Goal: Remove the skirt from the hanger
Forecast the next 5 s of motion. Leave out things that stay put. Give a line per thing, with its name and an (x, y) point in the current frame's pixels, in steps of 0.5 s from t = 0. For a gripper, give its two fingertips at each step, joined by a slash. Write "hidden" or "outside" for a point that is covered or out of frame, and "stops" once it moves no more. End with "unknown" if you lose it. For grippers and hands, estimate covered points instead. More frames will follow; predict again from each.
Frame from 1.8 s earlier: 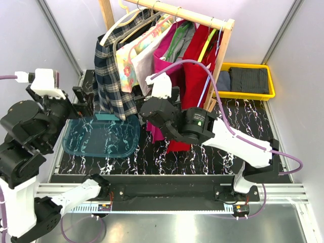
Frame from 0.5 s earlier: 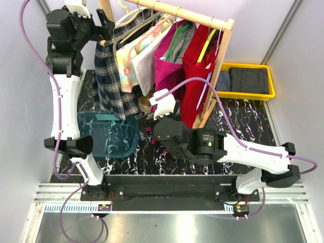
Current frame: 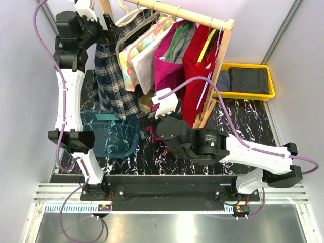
navy plaid skirt: (117, 68) (121, 66) (114, 68) (109, 69) (119, 68) (118, 66) (119, 65) (122, 65) (121, 69) (113, 68) (113, 66)
robot's left gripper: (103, 27)/(121, 29) (115, 35)/(118, 35) (110, 31)/(113, 31) (104, 23)/(107, 24) (107, 19)/(119, 21) (114, 18)/(122, 19) (118, 17)/(120, 18) (116, 15)/(118, 15) (111, 7)/(113, 7) (70, 12)/(70, 12) (105, 20)/(122, 26)
robot's right gripper: (140, 119)/(163, 109) (144, 117)/(167, 108) (143, 120)/(166, 111) (143, 122)/(165, 113) (143, 122)/(166, 113) (145, 121)/(167, 113) (148, 119)/(171, 112) (149, 121)/(171, 114) (148, 122)/(170, 115) (146, 121)/(168, 114) (145, 122)/(166, 114)

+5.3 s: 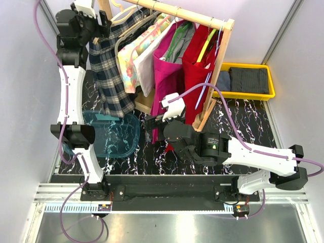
robot's left gripper: (95, 17)/(111, 21) (99, 14)/(115, 18) (107, 21)/(119, 25) (113, 28)/(125, 33) (117, 26)/(125, 30) (112, 20)/(122, 23) outside (105, 6)/(116, 10) (113, 22)/(122, 26) (119, 25)/(127, 30) (111, 17)/(120, 20)
robot's right gripper: (145, 122)/(166, 115) (145, 123)/(167, 116) (148, 122)/(170, 115) (149, 121)/(170, 115) (149, 122)/(171, 115) stops

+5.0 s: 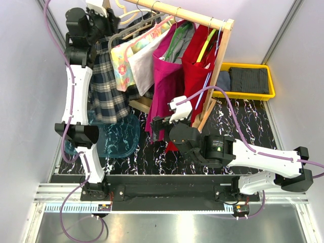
navy plaid skirt: (116, 69) (113, 67) (118, 71) (124, 72) (123, 69) (121, 66) (114, 63) (105, 70) (91, 84) (88, 113) (91, 140)
cream plastic hanger: (126, 22) (123, 21) (126, 22) (134, 25) (133, 23) (129, 19) (118, 13) (105, 19) (86, 30) (77, 65) (72, 101)
robot's left gripper: (111, 15)/(118, 18) (101, 22)/(117, 30) (108, 38)/(109, 39) (115, 38)/(124, 45) (121, 40)/(123, 42) (116, 33)/(119, 34) (108, 24)/(111, 25) (103, 18)/(106, 18) (70, 43)/(75, 44) (71, 86)/(76, 89) (44, 123)/(49, 126)
robot's right gripper: (152, 123)/(172, 117) (152, 122)/(173, 116) (152, 122)/(173, 117) (152, 122)/(173, 117) (153, 121)/(174, 116) (153, 121)/(174, 116) (153, 121)/(174, 116) (153, 121)/(173, 116) (150, 121)/(171, 115) (135, 107)/(158, 97) (159, 85)/(182, 76)

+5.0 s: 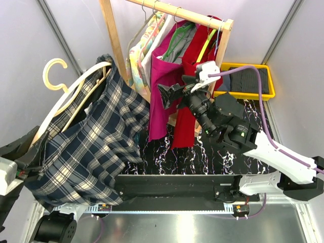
navy plaid skirt: (91, 139) (91, 148) (91, 154) (91, 155) (92, 158) (92, 158) (92, 157) (91, 154) (93, 147) (94, 129) (86, 127)
cream plastic hanger: (70, 100) (86, 107) (98, 108) (97, 110) (98, 114) (98, 115) (96, 116) (92, 116) (94, 107) (93, 97) (72, 101)
robot's left gripper: (44, 123)/(49, 126) (63, 122)/(68, 124) (76, 117)/(80, 120) (73, 120)/(77, 123) (77, 123)/(81, 126) (85, 113)/(95, 122) (101, 105)/(103, 107) (102, 100)/(106, 105) (107, 96)/(108, 97) (102, 84)/(103, 86) (77, 86)/(79, 87)
robot's right gripper: (159, 85)/(182, 76) (132, 94)/(152, 78) (107, 112)/(125, 91) (116, 96)/(131, 84) (125, 85)/(131, 82) (128, 87)/(128, 87) (127, 87)/(127, 87) (122, 88)/(122, 88) (124, 80)/(125, 79) (131, 76)/(159, 64) (186, 36)/(207, 39)

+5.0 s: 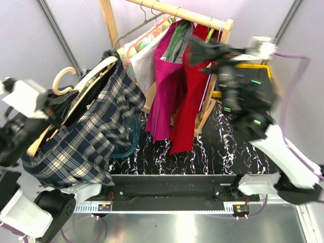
navy plaid skirt: (86, 127) (92, 136) (92, 138) (93, 138) (93, 138) (99, 133) (109, 126) (121, 120) (118, 115) (101, 114) (107, 118)
cream plastic hanger: (71, 101) (84, 109) (85, 110) (85, 110) (85, 111) (84, 114) (82, 112) (53, 104) (14, 106) (21, 110) (20, 111)
robot's left gripper: (77, 86)/(79, 87) (93, 93)/(94, 94) (92, 95)/(94, 96) (92, 95)/(94, 96) (93, 96)/(95, 97) (92, 94)/(93, 95) (105, 96)/(106, 97) (77, 84)/(79, 85) outside (3, 91)/(5, 90) outside
robot's right gripper: (186, 37)/(206, 39) (135, 60)/(153, 60) (133, 55)/(148, 57) (129, 66)/(142, 67) (130, 71)/(133, 71) (125, 62)/(125, 62) (101, 67)/(101, 67) (131, 50)/(131, 50) (96, 60)/(96, 60) (79, 36)/(79, 36) (77, 49)/(77, 49)

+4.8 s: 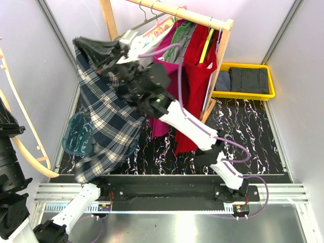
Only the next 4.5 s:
navy plaid skirt: (108, 112) (105, 129) (103, 141) (105, 140) stops
cream plastic hanger: (19, 111) (20, 111) (22, 106) (48, 58) (78, 42) (102, 41) (115, 32) (114, 28) (113, 25) (112, 23)
robot's left gripper: outside (3, 94)/(6, 93) (3, 92)/(6, 92) (72, 51)/(74, 51) (81, 16)/(83, 16) (103, 22)/(104, 23) (120, 20)/(121, 21) (118, 12)/(119, 12) (117, 0)/(119, 1) (122, 0)/(123, 1)
robot's right gripper: (79, 38)/(79, 38) (76, 52)/(76, 52) (102, 126)/(102, 126) (127, 142)/(136, 135) (133, 132)/(145, 123) (138, 129)/(151, 121) (145, 131)/(156, 124) (143, 133)/(155, 126) (141, 135)/(152, 128) (141, 134)/(152, 128)

